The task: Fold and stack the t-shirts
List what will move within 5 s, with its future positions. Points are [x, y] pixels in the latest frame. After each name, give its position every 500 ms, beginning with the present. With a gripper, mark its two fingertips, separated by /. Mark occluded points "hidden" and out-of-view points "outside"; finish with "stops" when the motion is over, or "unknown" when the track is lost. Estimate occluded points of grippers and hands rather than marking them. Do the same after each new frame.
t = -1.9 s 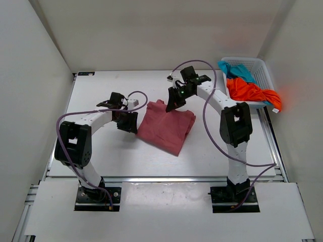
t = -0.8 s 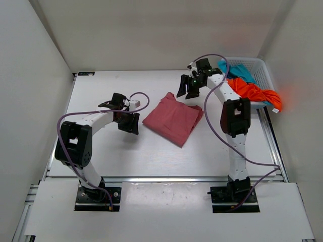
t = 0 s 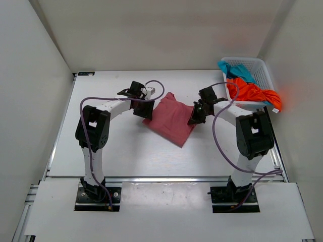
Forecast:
dusty pink t-shirt: [173, 119] [171, 120] [167, 123] stops
robot's left gripper: [145, 117]/[152, 119] [150, 128]/[150, 128] [141, 131]/[145, 132] [138, 110]/[144, 111] [145, 111]/[150, 112] [145, 110]/[145, 110] [146, 109]/[146, 109] [147, 107]/[147, 107] [147, 107]/[147, 107] [138, 105]/[150, 106] [135, 115]/[148, 116]
robot's right gripper: [189, 123]/[189, 123] [190, 121]/[190, 121] [185, 117]/[187, 118] [182, 99]/[187, 102] [180, 105]/[183, 106] [185, 108]/[185, 108] [185, 103]/[189, 105] [179, 101]/[179, 101] [181, 107]/[181, 107] [184, 104]/[184, 104] [192, 97]/[192, 97]

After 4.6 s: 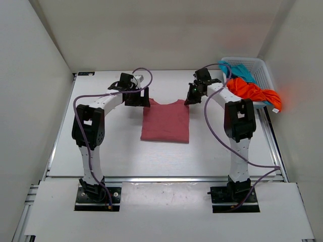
dusty pink t-shirt: [166, 122] [166, 122] [165, 121] [159, 117] [125, 101] [100, 92] [91, 89] stops
robot's left gripper: [137, 105]/[149, 106] [137, 118]/[150, 120] [141, 118]/[150, 120] [145, 115]/[145, 115] [105, 100]/[105, 100] [82, 87]/[82, 87] [72, 87]/[72, 87] [61, 88]/[75, 87] [79, 92]/[94, 92] [108, 100]/[122, 103] [110, 99]/[124, 103]
robot's right gripper: [185, 104]/[185, 104] [194, 100]/[194, 100] [202, 102]/[202, 102] [208, 103]/[208, 103] [210, 103]/[210, 103] [201, 98]/[201, 98] [197, 95]/[197, 95] [197, 92]/[198, 92] [246, 78]/[261, 83] [253, 92]/[266, 97] [258, 94]/[258, 94]

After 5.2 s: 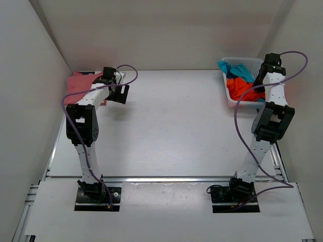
orange t-shirt: [250, 92] [249, 92] [240, 87] [190, 72] [167, 108] [169, 123] [168, 122] [168, 118] [166, 113] [161, 110] [161, 113]
robot's left gripper: [110, 100]/[124, 103] [112, 100]/[126, 104] [116, 100]/[130, 105] [108, 100]/[122, 103] [108, 101]/[122, 104] [154, 132]/[159, 146] [162, 150]/[163, 157] [160, 138]/[160, 138] [143, 118]/[143, 118] [119, 104]/[119, 104] [111, 90]/[123, 92]
robot's right gripper: [257, 92]/[257, 92] [268, 65]/[268, 65] [264, 60]/[264, 60] [210, 31]/[210, 31] [191, 91]/[200, 91] [199, 110]/[206, 111] [200, 125]/[209, 127] [194, 118]/[206, 121] [196, 120]/[196, 120] [203, 113]/[203, 113] [196, 102]/[204, 103]

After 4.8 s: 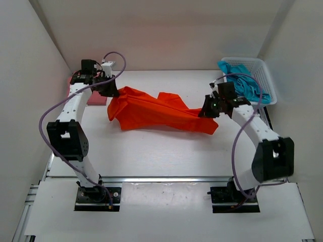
orange t-shirt: [159, 111] [164, 114] [166, 115] [166, 115] [166, 115] [166, 111] [166, 102] [165, 102] [163, 106] [161, 104] [160, 60]
robot's left gripper: [118, 95]/[119, 95] [107, 97]/[119, 100] [121, 123]/[130, 126] [124, 129]/[132, 131] [132, 130]/[132, 130] [130, 125]/[130, 125] [109, 46]/[109, 46] [106, 77]/[106, 77] [107, 145]/[107, 145] [109, 71]/[109, 71] [94, 44]/[94, 44]
robot's right gripper: [199, 115]/[199, 115] [200, 106]/[207, 107] [209, 125]/[216, 128] [210, 125]/[219, 130] [210, 126]/[219, 131] [213, 129]/[213, 129] [230, 50]/[230, 50] [219, 102]/[219, 102] [207, 155]/[207, 155] [215, 74]/[215, 74] [235, 62]/[235, 62]

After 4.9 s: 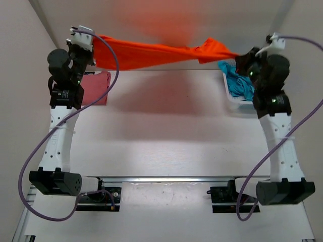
orange t-shirt: [159, 53] [164, 111] [166, 125] [166, 121] [165, 119] [165, 119] [165, 118] [165, 118] [164, 120] [159, 134] [158, 137]
robot's left gripper: [92, 40]/[92, 40] [109, 121]/[109, 121] [107, 140]/[107, 140] [110, 122]/[110, 122] [112, 118]/[112, 118] [112, 117]/[112, 117] [100, 114]/[111, 117] [103, 127]/[111, 129] [108, 131]/[108, 131] [99, 155]/[99, 155] [90, 149]/[99, 152]
robot's right gripper: [237, 57]/[237, 57] [212, 138]/[212, 138] [209, 151]/[209, 151] [210, 134]/[210, 134] [210, 126]/[210, 126] [210, 124]/[213, 124] [208, 126]/[220, 131] [207, 146]/[213, 151] [213, 150]/[213, 150] [212, 164]/[212, 164] [213, 153]/[217, 156]

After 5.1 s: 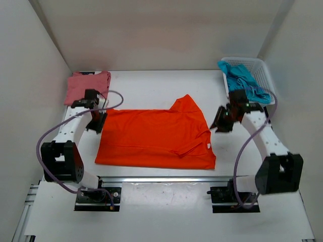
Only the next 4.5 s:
orange t-shirt: [157, 137] [157, 137] [157, 137] [157, 137] [156, 138] [153, 144] [153, 147] [152, 147] stops
robot's left gripper: [89, 130]/[98, 133] [97, 109]/[106, 111] [102, 104]/[111, 105] [106, 109]/[114, 109] [109, 113]/[109, 113] [103, 118]/[103, 118] [104, 133]/[104, 133] [98, 134]/[102, 137] [95, 138]/[101, 142] [94, 143]/[100, 147]
robot's right gripper: [211, 129]/[215, 132] [194, 89]/[201, 91] [184, 97]/[188, 98] [186, 100]/[186, 100] [189, 101]/[189, 101] [194, 122]/[194, 122] [194, 135]/[194, 135] [192, 138]/[192, 138] [193, 140]/[193, 140] [195, 143]/[195, 143]

